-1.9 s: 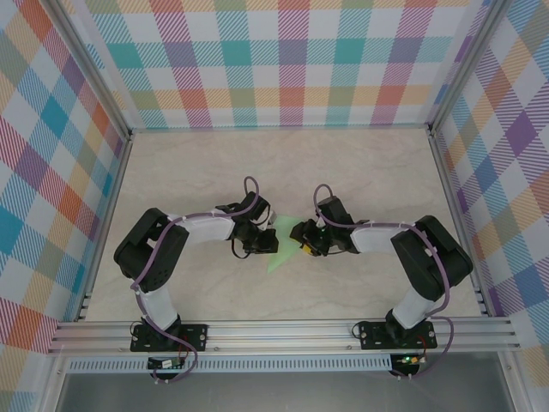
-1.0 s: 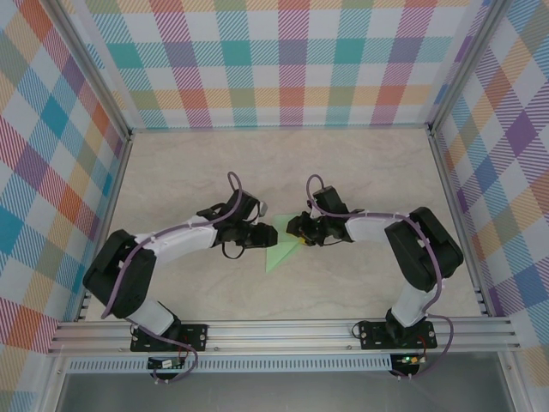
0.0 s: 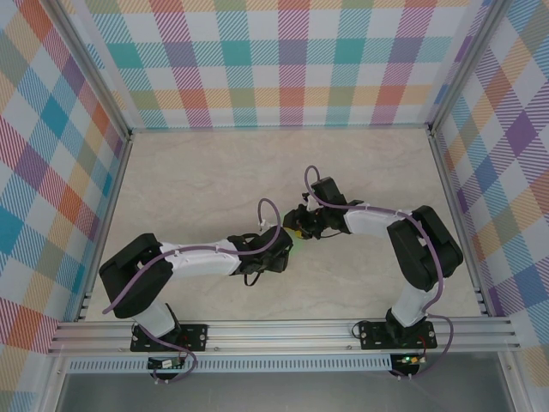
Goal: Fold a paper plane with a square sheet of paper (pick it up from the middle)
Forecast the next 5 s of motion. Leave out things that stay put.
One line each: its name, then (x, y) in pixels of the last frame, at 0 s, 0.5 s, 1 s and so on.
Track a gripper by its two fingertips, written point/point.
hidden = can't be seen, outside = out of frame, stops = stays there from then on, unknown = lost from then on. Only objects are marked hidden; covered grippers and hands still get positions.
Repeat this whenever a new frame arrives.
robot's left gripper: (268, 255)/(282, 258) (269, 255)/(280, 257) (269, 258)/(278, 260) (271, 259)/(277, 260) (271, 258)/(279, 260) (273, 259)/(277, 260) (273, 259)/(278, 260) (275, 259)/(280, 261) (277, 258)/(280, 259) (281, 254)/(283, 254) (283, 256)/(284, 256)
robot's right gripper: (282, 227)/(288, 231) (282, 227)/(288, 231) (283, 228)/(288, 231) (283, 228)/(288, 231) (283, 228)/(288, 231) (283, 228)/(289, 232) (298, 226)/(309, 233) (301, 233)/(312, 240) (301, 235)/(313, 243) (302, 237)/(312, 243) (294, 238)/(297, 240)

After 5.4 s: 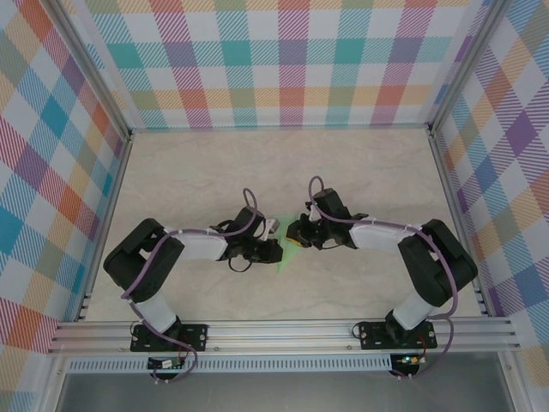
robot's right gripper: (285, 237)/(287, 238) (282, 235)/(283, 236) (282, 231)/(284, 232) (279, 231)/(281, 232) (280, 229)/(282, 231) (276, 231)/(278, 232) (279, 229)/(280, 230) (275, 231)/(277, 232) stops

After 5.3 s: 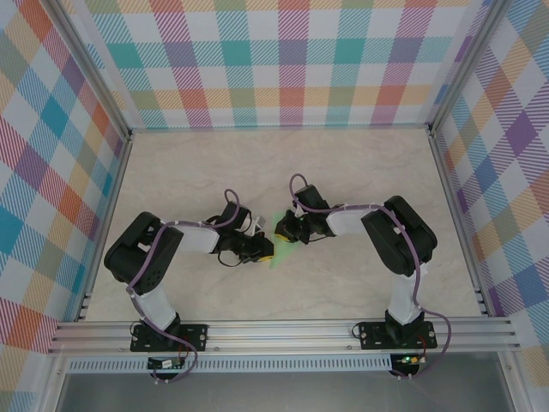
robot's left gripper: (273, 256)/(274, 255) (272, 258)/(274, 257) (272, 259)/(274, 258) (272, 260)/(272, 260) (270, 262)/(273, 261) (270, 262)/(271, 262) (269, 263)/(271, 263) (266, 254)/(269, 254) (282, 250)/(285, 249) (276, 259)/(279, 258) (271, 264)/(273, 263)

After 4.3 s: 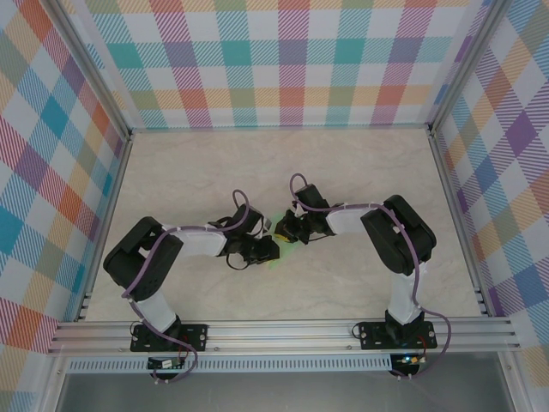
robot's left gripper: (276, 259)/(279, 258) (273, 261)/(276, 260) (266, 272)/(269, 271) (268, 261)/(272, 260) (274, 261)/(277, 260) (271, 263)/(274, 263) (267, 268)/(271, 267) (269, 257)/(272, 256) (275, 249)/(276, 249) (270, 252)/(270, 252) (270, 252)/(270, 252)

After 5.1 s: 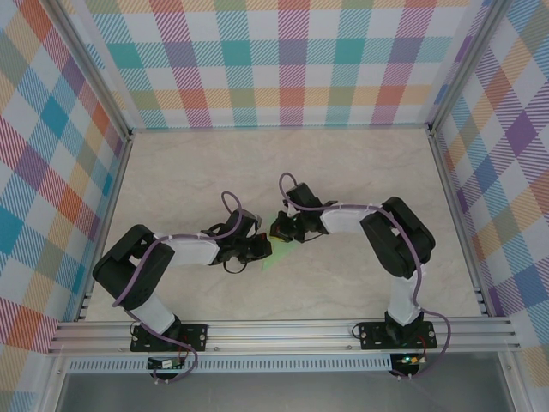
robot's left gripper: (270, 252)/(270, 252) (269, 253)/(269, 253) (269, 253)/(269, 253) (269, 254)/(269, 254) (269, 254)/(269, 254) (269, 254)/(269, 254) (269, 255)/(269, 255) (269, 255)/(269, 255) (261, 260)/(262, 260) (267, 257)/(269, 255) (267, 264)/(269, 262)
robot's right gripper: (271, 235)/(271, 235) (278, 230)/(278, 230) (288, 215)/(288, 215) (293, 203)/(293, 203) (276, 228)/(276, 228) (289, 220)/(289, 220) (290, 206)/(290, 206) (272, 237)/(272, 237) (274, 241)/(274, 241) stops

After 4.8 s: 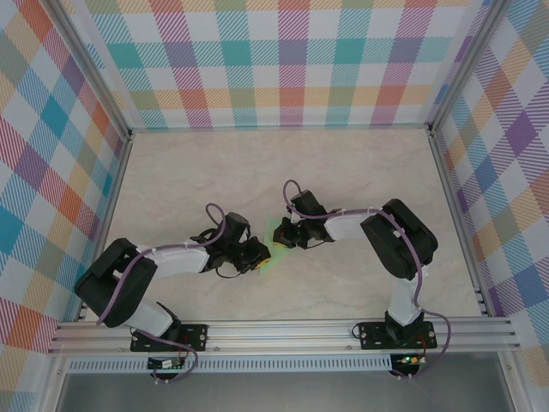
robot's left gripper: (268, 260)/(270, 258) (265, 268)/(267, 267) (260, 274)/(263, 273) (246, 278)/(249, 276) (249, 251)/(259, 248) (259, 242)/(272, 239) (261, 245)/(272, 243) (260, 246)/(268, 245) (261, 246)/(267, 246) stops
robot's right gripper: (274, 241)/(274, 241) (274, 241)/(274, 241) (274, 241)/(274, 241) (274, 241)/(274, 241) (278, 230)/(282, 231) (296, 243)/(302, 247) (291, 243)/(298, 248) (291, 244)/(297, 248) (288, 242)/(294, 247) (283, 238)/(291, 245) (278, 233)/(287, 240)

